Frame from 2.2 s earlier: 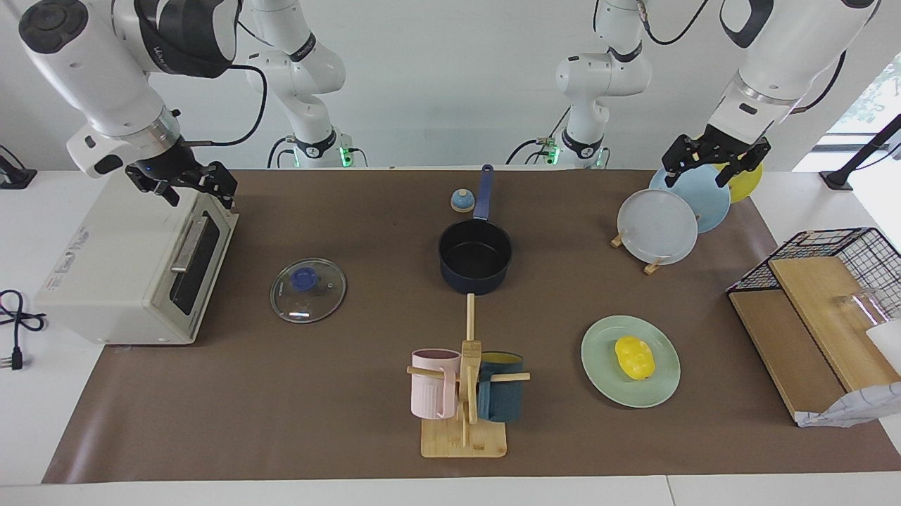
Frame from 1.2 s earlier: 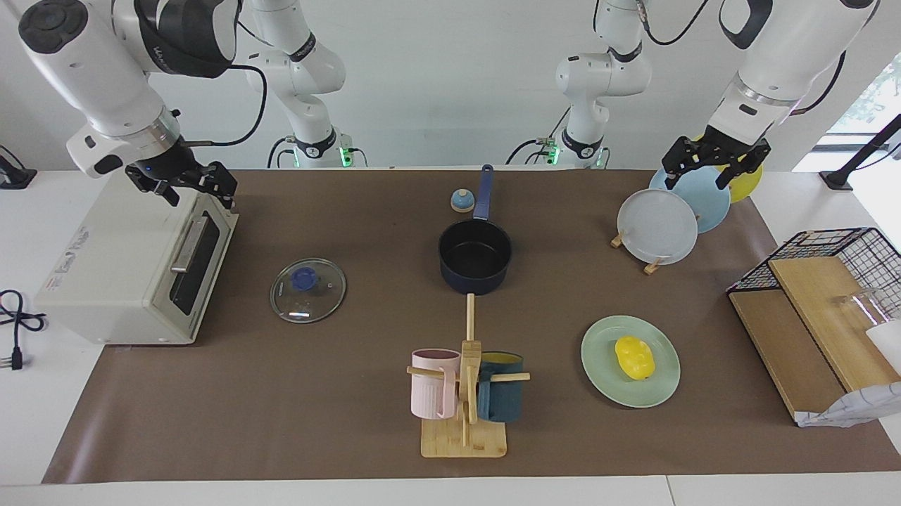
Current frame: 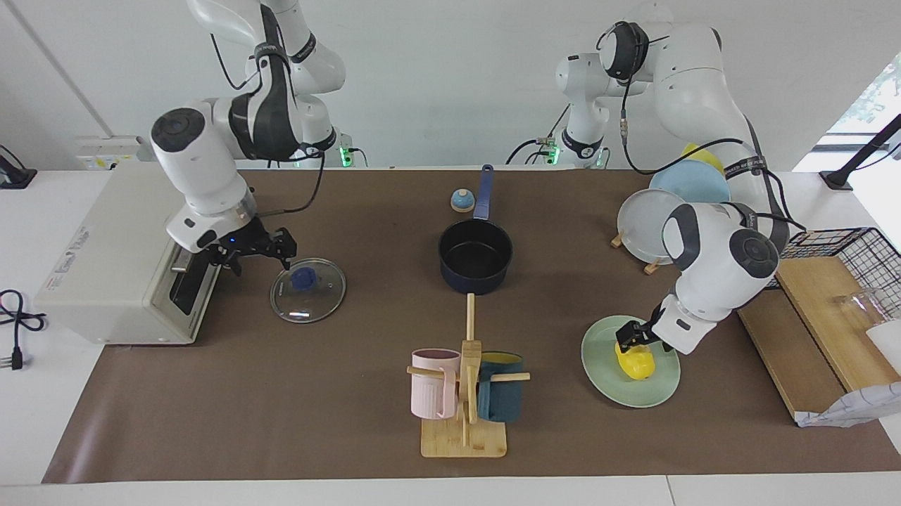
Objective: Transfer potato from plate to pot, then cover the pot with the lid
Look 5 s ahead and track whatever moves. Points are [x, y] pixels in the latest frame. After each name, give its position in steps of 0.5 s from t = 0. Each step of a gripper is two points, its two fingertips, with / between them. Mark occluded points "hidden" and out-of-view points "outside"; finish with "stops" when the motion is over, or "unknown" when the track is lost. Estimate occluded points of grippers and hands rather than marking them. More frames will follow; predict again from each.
yellow potato: [635, 357] [636, 359] [637, 362] [637, 335] [590, 254] [507, 229] [481, 246] [476, 254] stops
glass lid with blue knob: [308, 290] [308, 290] [308, 290] [308, 290] [307, 288] [320, 279] [328, 279] [334, 279] [340, 277] [354, 273] [381, 264]
robot's left gripper: [622, 352]/[662, 351] [620, 357]/[659, 353] [620, 361]/[658, 356] [622, 354]/[649, 351] [583, 242]/[614, 240] [477, 229]/[505, 230] [464, 248]/[489, 248] [460, 262]/[485, 262] [457, 260]/[481, 260] [459, 261]/[483, 261] [475, 256]/[513, 254]
robot's right gripper: [247, 277]/[291, 272] [282, 294]/[322, 288] [284, 289]/[323, 282] [285, 288]/[322, 281] [292, 288]/[317, 283] [306, 276]/[333, 269] [311, 277]/[339, 270] [319, 276]/[347, 269] [325, 275]/[353, 267] [336, 272]/[364, 265] [382, 256]/[410, 251]

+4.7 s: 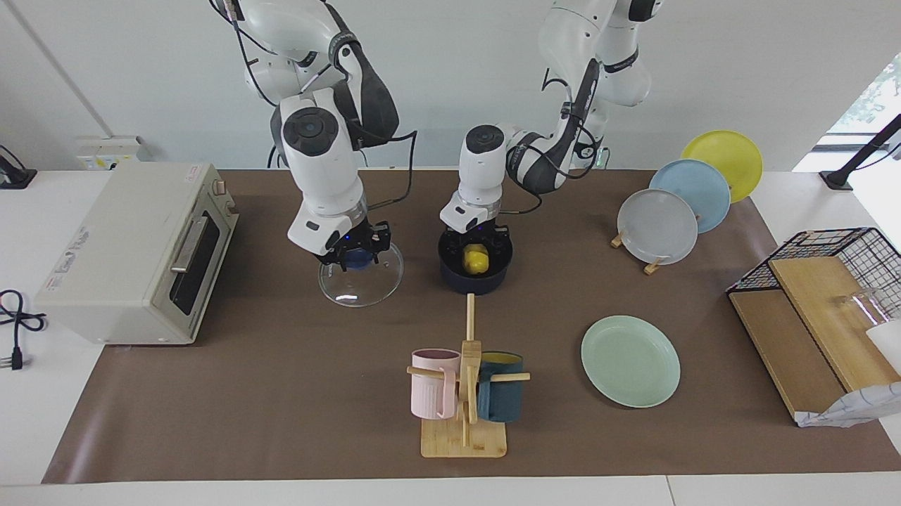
glass lid with blue knob: [360, 271] [400, 258] [455, 245] [481, 241] stops
robot's left gripper: [457, 261]/[492, 261] [508, 240]/[550, 240] [639, 215]/[685, 217] [697, 209]/[743, 211] [694, 200]/[740, 203] [694, 173]/[743, 175] [694, 175]/[741, 177] [680, 186]/[728, 189] stops
robot's right gripper: [347, 267]/[376, 261] [415, 246]/[442, 242] [443, 239]/[470, 236] [472, 236]/[497, 234] [466, 240]/[491, 238] [463, 241]/[488, 240] [463, 242]/[488, 240] [450, 245]/[490, 243] [388, 252]/[434, 249] [278, 200]/[328, 200] [241, 193]/[289, 195]

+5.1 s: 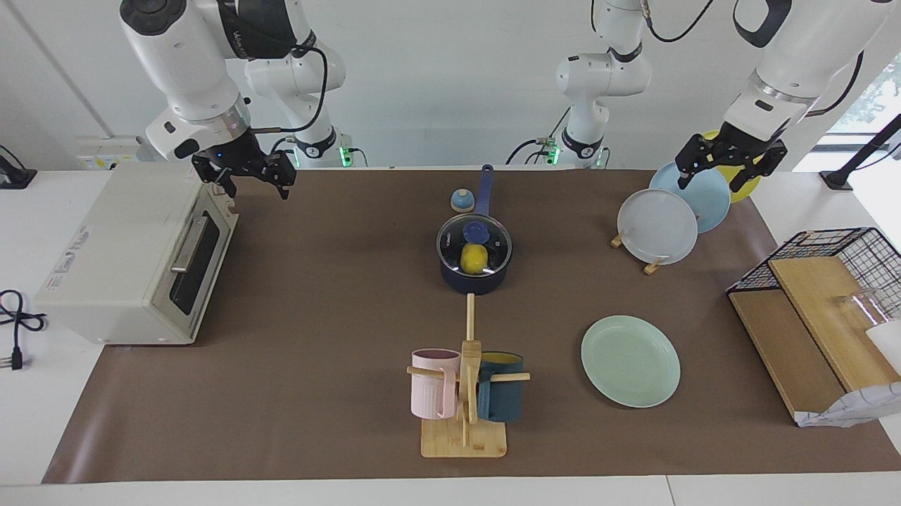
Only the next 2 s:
robot's right gripper: [237, 194]/[285, 196] [220, 195]/[269, 198] [218, 189]/[268, 191] stops

